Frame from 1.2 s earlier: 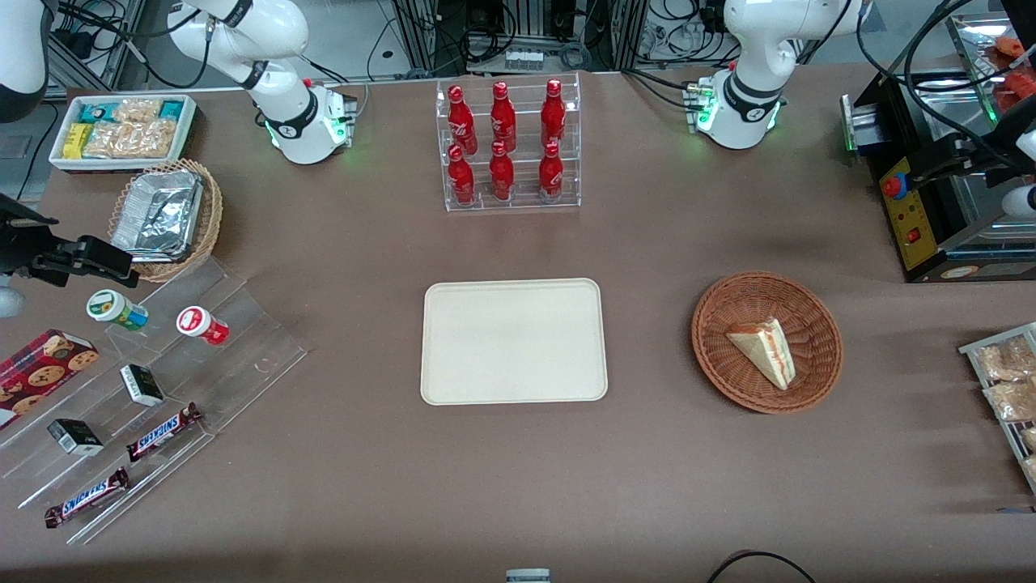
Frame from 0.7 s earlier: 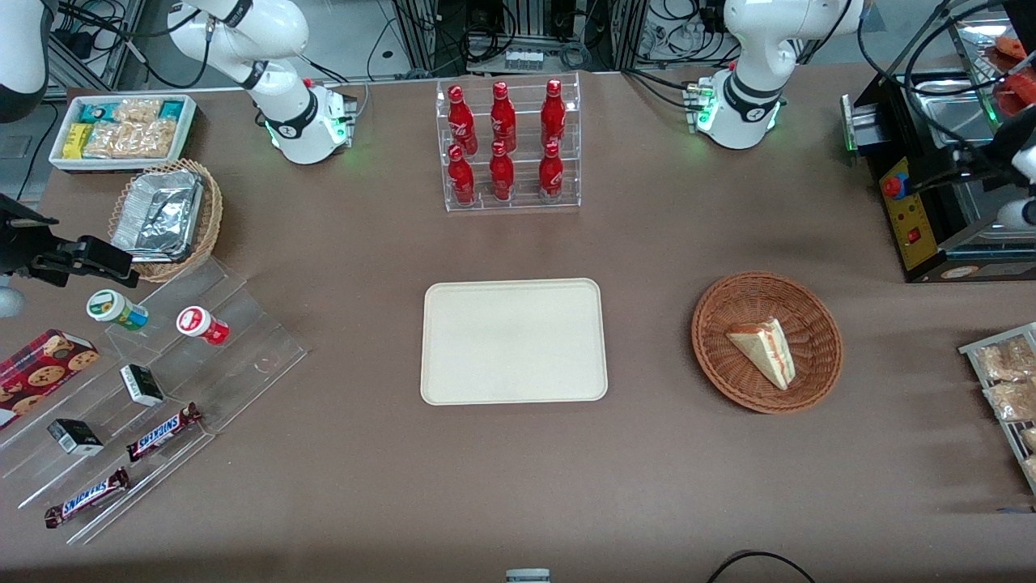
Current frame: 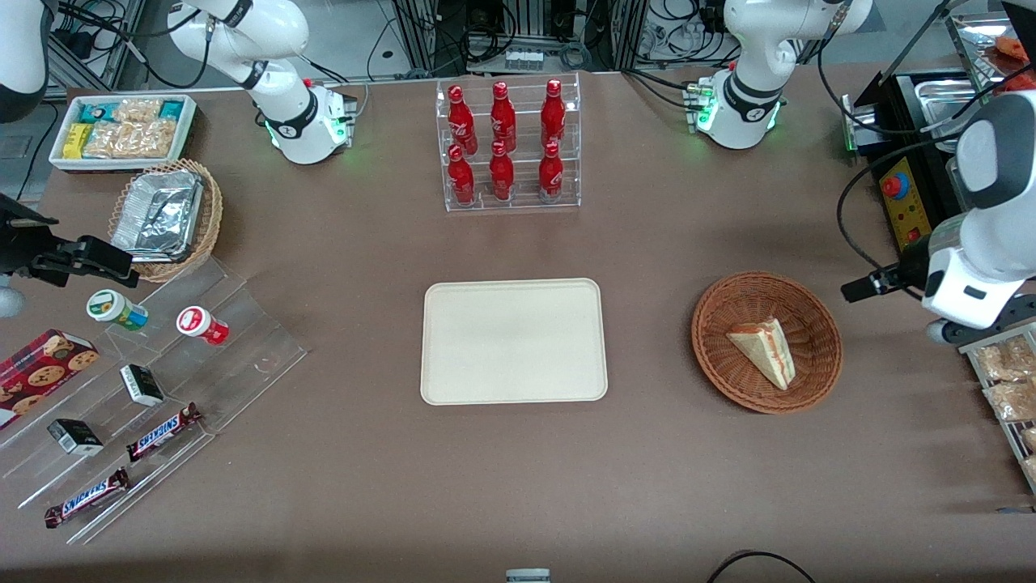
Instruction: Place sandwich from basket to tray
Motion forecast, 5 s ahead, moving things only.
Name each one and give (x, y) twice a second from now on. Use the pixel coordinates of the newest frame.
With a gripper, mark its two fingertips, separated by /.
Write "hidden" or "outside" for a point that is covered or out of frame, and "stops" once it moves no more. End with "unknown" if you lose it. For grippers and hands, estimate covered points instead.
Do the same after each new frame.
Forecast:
triangular sandwich: (766, 350) (766, 350) (766, 350) (766, 350) (772, 345) (732, 331) (639, 318) (552, 320) (528, 330) stops
gripper: (847, 293)/(898, 273) (803, 338)/(841, 307) (763, 348)/(797, 319) (752, 344)/(783, 318) (763, 339)/(774, 329) (755, 306)/(762, 302) (628, 282)/(636, 280) (541, 295)/(548, 295) (526, 311)/(533, 310) (518, 312)/(539, 310) (527, 295)/(573, 287)

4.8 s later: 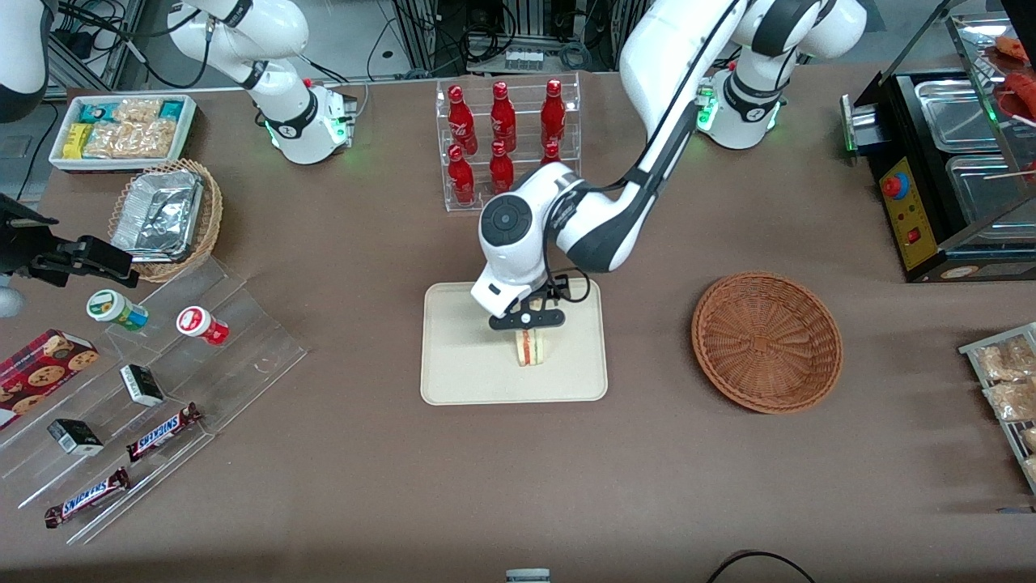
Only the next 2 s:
gripper: (514, 305)/(555, 301) (581, 283)/(632, 268) (724, 253)/(784, 233) (845, 215)/(911, 205) (909, 173)/(976, 166)

